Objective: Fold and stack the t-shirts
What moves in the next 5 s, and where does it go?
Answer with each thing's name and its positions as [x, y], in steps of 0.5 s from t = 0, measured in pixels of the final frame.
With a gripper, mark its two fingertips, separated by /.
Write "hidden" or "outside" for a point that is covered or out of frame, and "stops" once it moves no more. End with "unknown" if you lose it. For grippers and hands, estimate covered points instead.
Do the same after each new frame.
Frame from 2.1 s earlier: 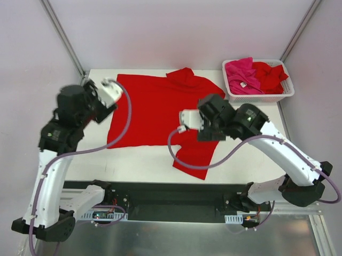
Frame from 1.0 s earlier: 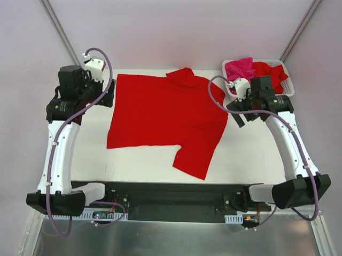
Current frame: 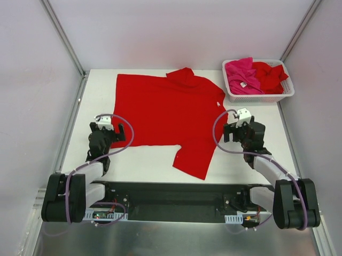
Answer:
robot's left gripper: [104, 126]/[122, 126] [107, 127]/[125, 128] [106, 123]/[123, 124] [106, 124]/[124, 125] [106, 124]/[124, 125] [106, 124]/[124, 125] [106, 124]/[124, 125] [100, 80]/[122, 85] [118, 103]/[136, 104] [119, 141]/[136, 149] [105, 143]/[125, 141]
robot's right gripper: [223, 129]/[240, 124] [230, 130]/[247, 129] [231, 127]/[249, 126] [231, 127]/[248, 126] [231, 127]/[248, 126] [231, 127]/[248, 126] [231, 127]/[248, 126] [219, 88]/[239, 83] [203, 118]/[219, 113] [194, 153]/[209, 145] [202, 182]/[214, 167]

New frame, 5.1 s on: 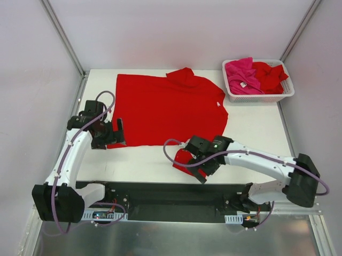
robot's left gripper: [106, 147]/[125, 143] [113, 152]/[130, 145] [111, 146]/[129, 138] [110, 139]/[128, 131] [110, 141]/[129, 134] [110, 141]/[129, 135] [110, 141]/[129, 136] [110, 142]/[129, 137] [110, 142]/[129, 137] [111, 142]/[129, 138] [106, 143]/[125, 140]
robot's right gripper: [202, 180]/[215, 166] [199, 186]/[216, 180] [191, 182]/[205, 169] [203, 186]/[215, 171] [195, 190]/[207, 175] [195, 183]/[207, 171] [196, 183]/[206, 172] [197, 180]/[205, 173] [201, 182]/[208, 176] [199, 180]/[203, 176] [199, 180]/[202, 177]

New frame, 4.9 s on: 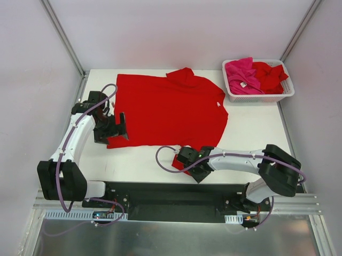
robot's left gripper: [109, 143]/[128, 138] [99, 147]/[119, 145] [101, 147]/[120, 144] [99, 149]/[117, 143] [101, 150]/[115, 145] [104, 149]/[112, 147] [108, 148]/[112, 147] [110, 148]/[111, 147] [105, 148]/[111, 147] stops

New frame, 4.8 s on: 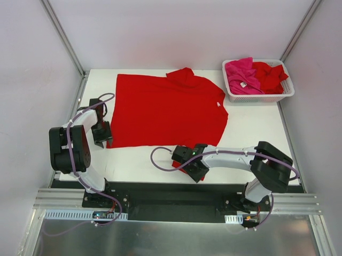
robot's left gripper: [103, 146]/[110, 145] [103, 147]/[109, 146] [105, 148]/[108, 147] [106, 147]/[107, 147] [108, 146]/[108, 146] [108, 145]/[108, 145] [109, 145]/[109, 145] stops

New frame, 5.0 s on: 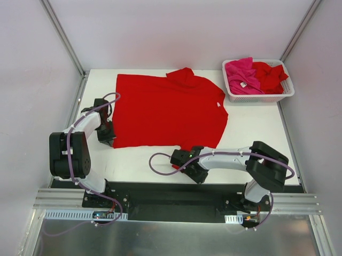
red t-shirt: [170, 116] [170, 117] [169, 118] [168, 122] [168, 127] [168, 131] [168, 132] [167, 132] [167, 130] [167, 128] [167, 125]
robot's left gripper: [111, 145]/[111, 145] [109, 145]/[109, 144] [104, 143]/[104, 143] [101, 147]/[101, 147] [103, 151]/[104, 151] [105, 155]/[106, 155] [105, 157]/[106, 157] [102, 155]/[102, 155] [103, 157]/[104, 156] [102, 156]/[103, 156] [97, 152]/[97, 152]
robot's right gripper: [202, 181]/[202, 181] [200, 175]/[200, 175] [201, 176]/[201, 176] [203, 181]/[203, 181] [203, 186]/[203, 186] [202, 196]/[202, 196] [202, 197]/[202, 197] [193, 181]/[193, 181] [195, 172]/[195, 172] [203, 153]/[203, 153] [214, 140]/[214, 140]

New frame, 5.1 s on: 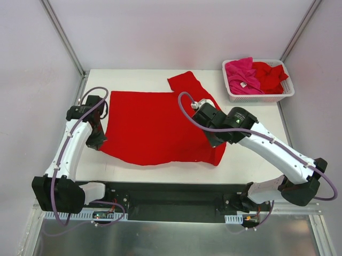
robot's left gripper: [96, 148]/[96, 148] [93, 145]/[94, 144] [94, 150]/[94, 150] [96, 154]/[96, 154] [99, 151]/[100, 151] [98, 151]/[98, 151] [94, 149]/[94, 149] [94, 144]/[94, 144] [94, 139]/[94, 139] [95, 139]/[95, 139] [96, 134]/[96, 134]
robot's right gripper: [215, 139]/[215, 139] [220, 132]/[220, 132] [224, 127]/[224, 127] [221, 127]/[221, 127] [221, 128]/[221, 128] [219, 126]/[219, 126] [220, 123]/[220, 123] [223, 122]/[223, 122] stops

